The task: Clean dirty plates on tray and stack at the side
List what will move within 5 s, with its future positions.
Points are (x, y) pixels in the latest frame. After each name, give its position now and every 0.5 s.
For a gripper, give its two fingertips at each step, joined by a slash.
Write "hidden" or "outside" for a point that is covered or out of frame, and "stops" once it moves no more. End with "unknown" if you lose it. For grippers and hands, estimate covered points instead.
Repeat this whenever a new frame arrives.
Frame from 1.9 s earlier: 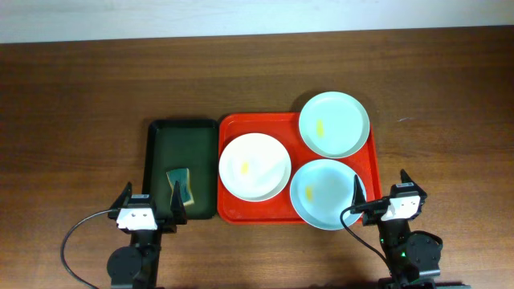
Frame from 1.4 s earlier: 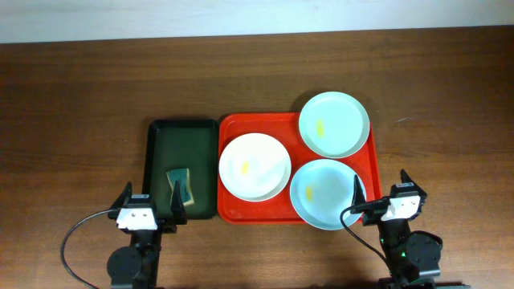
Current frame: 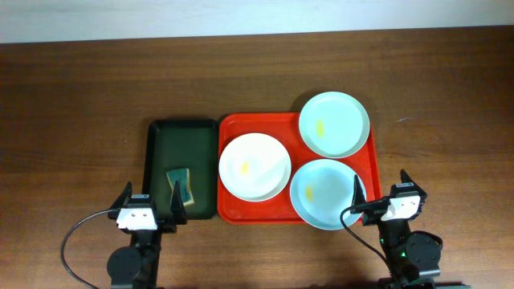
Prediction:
robot's left gripper: (131, 184)/(175, 182) (131, 186)/(175, 184) (96, 154)/(153, 156) (166, 166)/(193, 161) (166, 189)/(175, 186) (166, 185)/(181, 180) stops
robot's right gripper: (358, 177)/(401, 172) (358, 177)/(401, 172) (358, 177)/(401, 172) (358, 177)/(401, 172) (358, 177)/(401, 172) (358, 177)/(401, 172) (358, 177)/(400, 172) (362, 166)/(400, 167) (330, 130)/(344, 133) (288, 156)/(302, 156) (283, 157)/(289, 157)

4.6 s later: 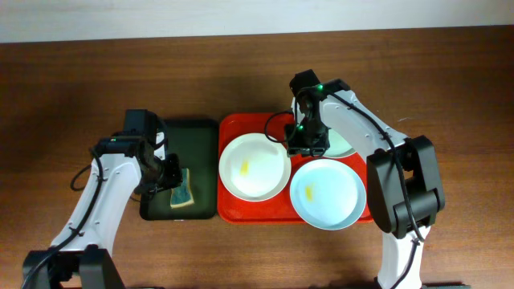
green and yellow sponge: (181, 188) (181, 188) (181, 188) (181, 188) (181, 188) (181, 188) (180, 185) (179, 170) (183, 159) (210, 164) (232, 160)
robot's left gripper: (166, 185)/(178, 181) (165, 185)/(178, 181) (165, 185)/(178, 181) (165, 185)/(178, 181) (172, 192)/(181, 189) (174, 185)/(184, 183) (172, 186)/(182, 185) (181, 188)/(181, 188) (182, 153)/(182, 153) (207, 159)/(207, 159) (234, 155)/(234, 155)
robot's right gripper: (288, 155)/(300, 155) (284, 157)/(288, 157) (285, 159)/(290, 159) (288, 163)/(289, 163) (288, 163)/(288, 163) (287, 164)/(289, 164) (287, 164)/(289, 164) (287, 164)/(288, 164) (286, 167)/(286, 167) (287, 168)/(288, 168) (288, 167)/(292, 167)

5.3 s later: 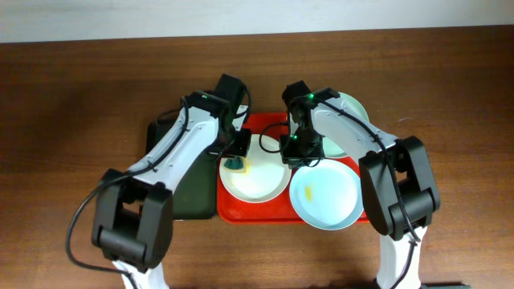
green and yellow sponge: (236, 159) (238, 165) (238, 161) (236, 162) (243, 170) (240, 157) (241, 164) (241, 167) stops
robot's left gripper: (238, 154)/(238, 154) (241, 163)/(241, 163) (248, 160)/(248, 160) (240, 158)/(240, 158) (246, 168)/(246, 168) (244, 152)/(244, 152) (242, 169)/(242, 169) (237, 159)/(237, 159) (252, 170)/(252, 170) (238, 170)/(238, 170) (251, 176)/(251, 176)

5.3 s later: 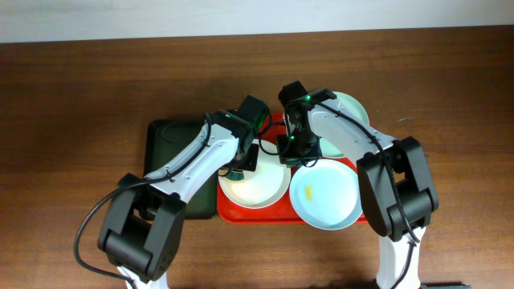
white plate: (255, 174) (255, 174) (255, 174) (255, 174) (255, 174) (259, 166) (257, 147) (226, 129) (192, 124) (187, 120) (178, 113)
green and yellow sponge: (237, 169) (230, 172) (208, 182) (186, 192) stops
robot's left gripper: (237, 165)/(237, 165) (250, 179)/(250, 179) (183, 169)/(183, 169) (168, 178)/(201, 175) (115, 151)/(156, 134) stops
robot's right gripper: (288, 166)/(288, 166) (288, 166)/(288, 166) (288, 166)/(289, 166) (285, 166)/(291, 166) (287, 165)/(287, 165) (287, 167)/(288, 167) (298, 147)/(299, 147) (254, 127)/(254, 127) (230, 115)/(230, 115) (209, 104)/(209, 104) (205, 90)/(205, 90)

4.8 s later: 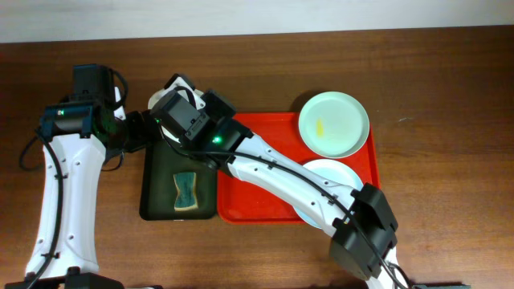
white plate: (184, 117) (173, 109) (172, 111) (202, 114) (306, 111) (396, 124) (421, 148) (413, 161) stops
light blue plate: (328, 194) (328, 194) (328, 194) (328, 194) (328, 194) (328, 194) (328, 194) (328, 194) (326, 193) (312, 188) (270, 173)
robot's right gripper: (209, 98)/(209, 98) (203, 88)/(204, 88) (203, 88)/(203, 88) (223, 110)/(223, 110) (345, 111)/(345, 111) (458, 142)/(458, 142) (443, 181)/(443, 182) (428, 164)/(439, 172) (365, 200)/(378, 205) (345, 200)/(345, 200) (300, 178)/(305, 179)

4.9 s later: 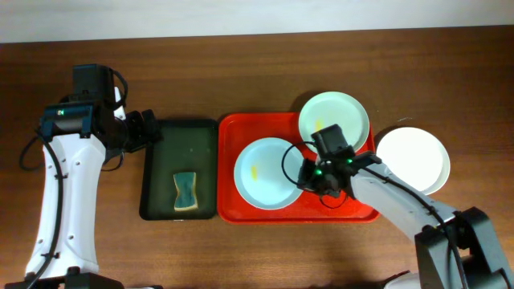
robot's left gripper: (115, 151)/(156, 134) (115, 151)/(156, 134) (115, 151)/(156, 134) (115, 151)/(156, 134) (115, 151)/(156, 134) (115, 151)/(156, 134) (115, 151)/(156, 134) (115, 151)/(156, 134) (112, 128)/(152, 111) (166, 179)/(204, 172) (176, 191)/(189, 189)
robot's right gripper: (303, 183)/(304, 183) (302, 173)/(309, 175) (298, 171)/(303, 171) (298, 166)/(309, 169) (296, 169)/(303, 171) (299, 171)/(306, 173) (300, 172)/(305, 173) stops

